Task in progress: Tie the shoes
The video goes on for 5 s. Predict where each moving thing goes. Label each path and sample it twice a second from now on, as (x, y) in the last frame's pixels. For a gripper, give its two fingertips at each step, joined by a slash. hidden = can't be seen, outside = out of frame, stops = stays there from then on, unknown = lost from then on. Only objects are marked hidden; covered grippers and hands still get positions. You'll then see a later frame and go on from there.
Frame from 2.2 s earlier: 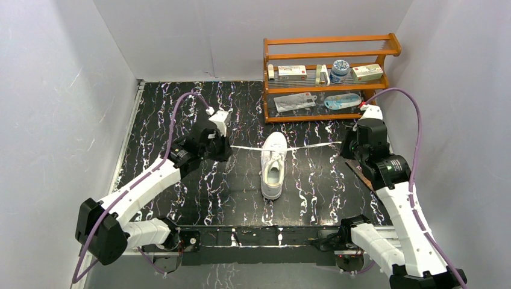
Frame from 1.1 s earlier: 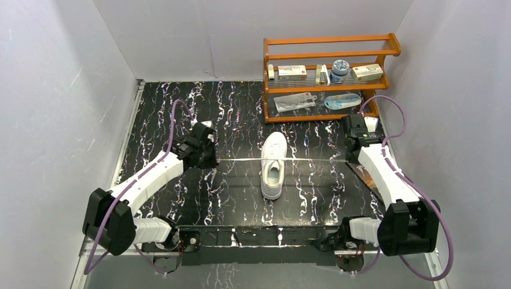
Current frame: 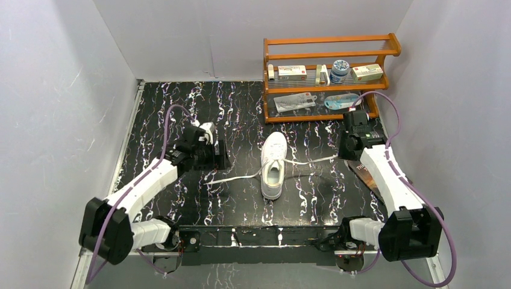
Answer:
white shoelace: (273, 166) (273, 166) (273, 166) (273, 166) (272, 162) (267, 158) (262, 160) (263, 162) stops
robot's left gripper: (212, 166)/(230, 165) (238, 162)/(249, 173) (251, 170)/(257, 178) (258, 171)/(259, 172) (260, 158)/(261, 158) (259, 160)/(260, 160) (257, 165)/(257, 166) (258, 167)/(258, 168) (258, 166)/(258, 166) (258, 156)/(259, 156) (256, 155)/(256, 156)
robot's right gripper: (346, 157)/(346, 157) (340, 155)/(340, 155) (342, 158)/(342, 158) (341, 157)/(341, 157) (319, 128)/(319, 128) (263, 123)/(263, 123) (240, 154)/(240, 154) (243, 162)/(252, 163) (262, 152)/(278, 147) (252, 174)/(260, 163) (239, 186)/(245, 174)

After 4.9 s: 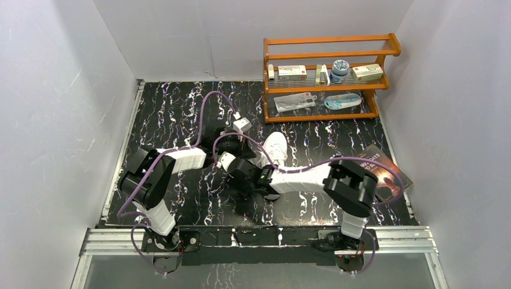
white shoelace: (261, 164) (261, 164) (261, 164) (261, 164) (261, 164) (265, 165) (266, 164) (269, 163) (277, 164) stops
robot's left gripper: (256, 155)/(257, 156) (255, 156)/(256, 156) (256, 157)/(257, 158) (255, 157)/(255, 158) (254, 157)/(255, 158) (263, 154)/(263, 155) (263, 157)/(263, 158) (262, 154)/(262, 154) (265, 148)/(266, 148) stops
robot's right gripper: (240, 185)/(248, 175) (242, 182)/(252, 172) (244, 182)/(251, 175) (244, 179)/(247, 177) (242, 183)/(242, 183) (253, 175)/(253, 175) (245, 162)/(245, 162) (292, 158)/(292, 158) (320, 184)/(320, 184) (312, 184)/(317, 185) (284, 161)/(291, 156)

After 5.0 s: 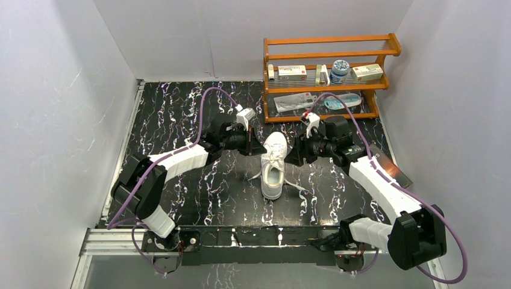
robot's left gripper: (266, 150)/(267, 151) (266, 152)/(266, 152) (266, 151)/(266, 151) (265, 150)/(266, 150) (263, 161)/(263, 161) (256, 169)/(257, 169) (247, 157)/(255, 162) (268, 157)/(273, 162) (273, 155)/(276, 159) (276, 155)/(277, 156) (277, 152)/(278, 152)
robot's right gripper: (284, 159)/(293, 155) (282, 169)/(287, 165) (282, 170)/(285, 167) (283, 170)/(283, 170) (284, 166)/(284, 166) (284, 166)/(284, 166) (283, 169)/(283, 169) (282, 167)/(282, 167) (282, 167)/(282, 167) (282, 167)/(282, 167) (282, 159)/(282, 159)

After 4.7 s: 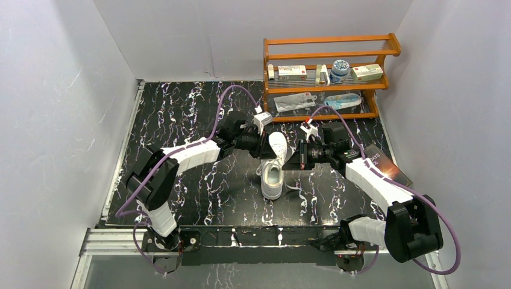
robot's left gripper: (276, 155)/(277, 156) (277, 152)/(278, 152) (277, 151)/(278, 151) (276, 153)/(276, 153) (275, 155)/(275, 155) (267, 148)/(271, 150) (265, 146)/(267, 146) (273, 152)/(274, 152) stops
robot's right gripper: (282, 167)/(282, 167) (281, 159)/(281, 159) (274, 158)/(274, 158) stops

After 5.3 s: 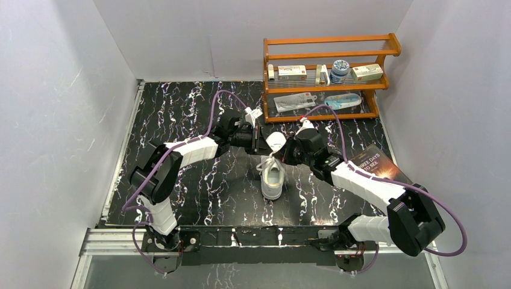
robot's left gripper: (274, 154)/(275, 154) (271, 154)/(272, 154) (274, 145)/(274, 145) (275, 144)/(275, 144) (275, 148)/(275, 148) (276, 146)/(276, 146) (270, 147)/(273, 146) (258, 151)/(264, 147) (262, 149)/(269, 139) (265, 154)/(271, 147) (266, 150)/(266, 150)
robot's right gripper: (275, 155)/(275, 155) (279, 159)/(284, 160) (279, 140)/(287, 141) (275, 141)/(277, 141) stops

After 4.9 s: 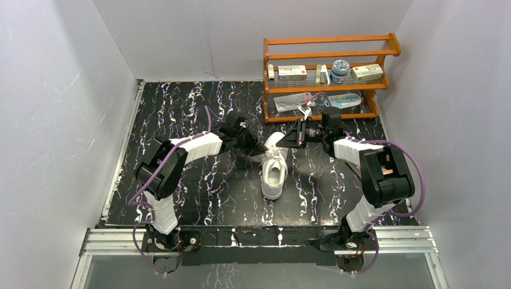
white shoelace: (274, 157) (274, 156) (274, 157) (274, 159) (274, 160) (274, 160) (274, 160) (274, 160) (259, 163) (260, 164) (268, 166)
robot's left gripper: (267, 151)/(268, 150) (263, 151)/(264, 151) (259, 165)/(260, 165) (255, 178)/(256, 178) (251, 180)/(252, 179) (250, 181)/(251, 180) (249, 180)/(250, 180) (249, 181)/(250, 180) (241, 191)/(242, 191) (250, 182)/(251, 182) (252, 182)/(253, 182)
robot's right gripper: (276, 143)/(276, 143) (280, 140)/(280, 140) (285, 145)/(285, 145) (290, 146)/(290, 146) (295, 149)/(295, 149) (297, 148)/(297, 148) (299, 148)/(299, 148) (301, 150)/(301, 150) (308, 151)/(308, 151) (300, 151)/(301, 151) (268, 140)/(277, 139)

